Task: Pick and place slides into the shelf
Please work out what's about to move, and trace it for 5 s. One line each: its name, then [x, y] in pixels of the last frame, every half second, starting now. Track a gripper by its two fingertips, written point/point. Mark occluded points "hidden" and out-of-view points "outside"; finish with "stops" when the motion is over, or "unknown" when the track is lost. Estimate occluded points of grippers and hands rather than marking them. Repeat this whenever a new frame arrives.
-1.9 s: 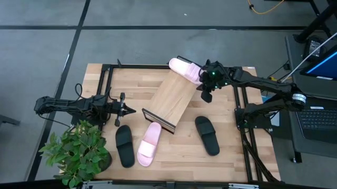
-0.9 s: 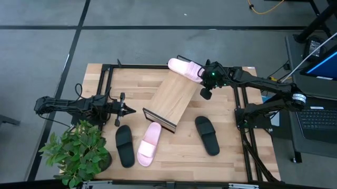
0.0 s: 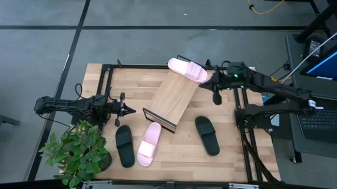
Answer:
robot's left gripper: [136, 112]/[136, 112] [136, 112]/[136, 112] [136, 115]/[136, 115] [132, 121]/[132, 121] [138, 124]/[138, 124] [145, 131]/[145, 131] [142, 142]/[142, 142] [146, 137]/[145, 137] [145, 137]/[143, 141] [147, 140]/[145, 144] [148, 141]/[146, 144]
robot's right gripper: [200, 87]/[200, 87] [201, 102]/[201, 102] [200, 108]/[200, 108] [200, 109]/[200, 108] [200, 108]/[200, 108] [200, 108]/[200, 108] [200, 110]/[200, 110] stops

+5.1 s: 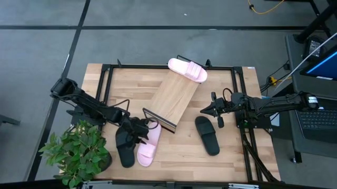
pink slide: [149, 144] [149, 144] [148, 145] [148, 145] [148, 145] [148, 144] [146, 139] [141, 132] [135, 123] [130, 111] [126, 101]
robot's left gripper: [148, 140]/[146, 144] [148, 141]/[146, 144] [145, 145]/[143, 148] [144, 146]/[143, 146] [146, 146]/[146, 146] [145, 147]/[145, 147] [144, 143]/[144, 143] [142, 140]/[142, 140] [136, 130]/[136, 130] [132, 116]/[132, 116] [128, 107]/[128, 107]

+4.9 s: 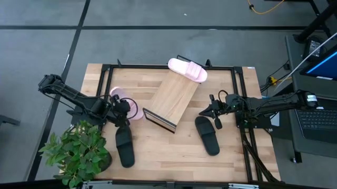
pink slide: [126, 103] [126, 91] [124, 80] [140, 78] [153, 79] [165, 80] [172, 80] [177, 81] [180, 81] [181, 81] [183, 83]
robot's left gripper: [129, 109]/[129, 109] [130, 97]/[130, 97] [130, 87]/[130, 87] [144, 86]/[144, 86] [160, 86]/[160, 86] [168, 84]/[168, 84] [169, 85]/[169, 85] [177, 84]/[177, 84] [181, 86]/[181, 86] stops

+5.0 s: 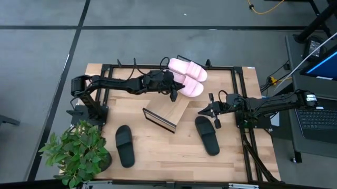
robot's left gripper: [184, 85]/[184, 85] [184, 84]/[184, 84] [184, 83]/[185, 84] [184, 82]/[184, 83] [184, 81]/[184, 83] [184, 81]/[184, 83] [183, 79]/[185, 83] [183, 79]/[185, 84] [185, 93]/[185, 97] [179, 95]/[179, 96] [178, 100]/[178, 100]

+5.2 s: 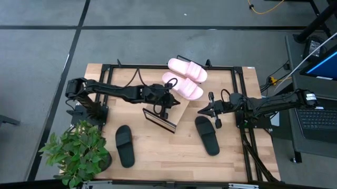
robot's left gripper: [179, 103]/[179, 103] [180, 100]/[180, 100] [180, 95]/[180, 95] [180, 89]/[180, 89] [180, 91]/[180, 91] [176, 91]/[176, 91] [166, 90]/[166, 91] [152, 91]/[152, 91] stops
robot's right gripper: [198, 113]/[198, 113] [198, 113]/[198, 113] [198, 113]/[198, 113] [198, 113]/[198, 113] [198, 113]/[198, 113] [197, 112]/[197, 112] [199, 104]/[199, 104] [202, 102]/[202, 101] [203, 103]/[202, 98] [198, 100]/[198, 95] [198, 98]/[198, 94]

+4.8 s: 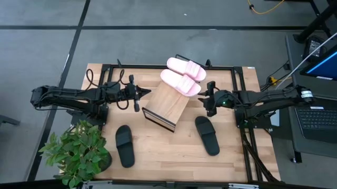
robot's right gripper: [198, 99]/[198, 94] [197, 98]/[197, 94] [197, 98]/[197, 94] [197, 95]/[197, 91] [198, 96]/[197, 91] [197, 95]/[197, 92] [197, 94]/[197, 93] [198, 90]/[198, 89] [200, 90]/[200, 88] [201, 89]/[201, 86] [204, 85]/[204, 82]

